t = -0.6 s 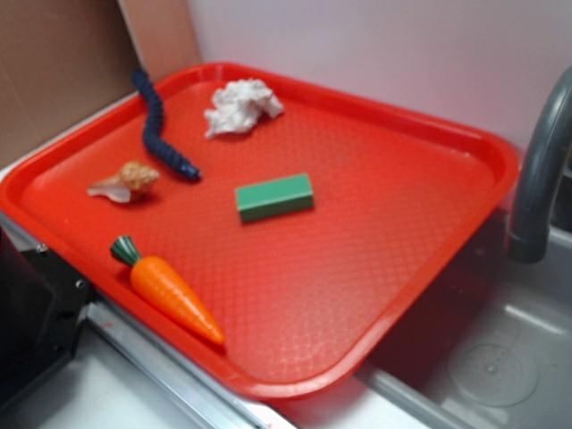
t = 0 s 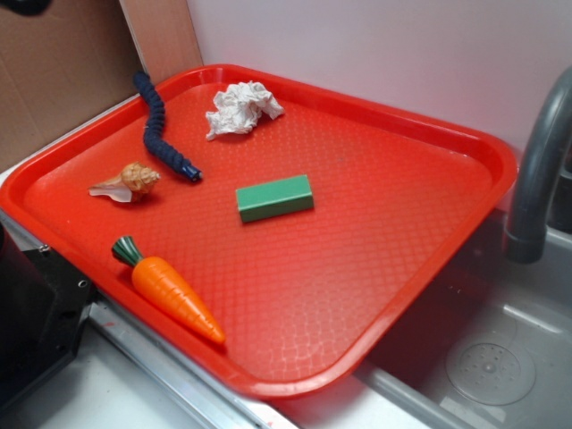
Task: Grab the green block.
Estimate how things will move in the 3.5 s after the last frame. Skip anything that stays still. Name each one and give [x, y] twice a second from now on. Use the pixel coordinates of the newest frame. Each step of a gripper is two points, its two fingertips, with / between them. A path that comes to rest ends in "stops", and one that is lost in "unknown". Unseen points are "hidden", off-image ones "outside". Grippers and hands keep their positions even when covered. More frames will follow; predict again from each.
green block: [274, 198] [274, 198] [274, 198] [274, 198] [274, 198] [276, 198] [240, 163] [204, 127]
black robot gripper: outside outside [223, 156]/[210, 105] [252, 186]/[238, 135] [274, 218]/[262, 166] [288, 231]/[278, 181] [263, 189]/[253, 149] [236, 147]/[225, 116]

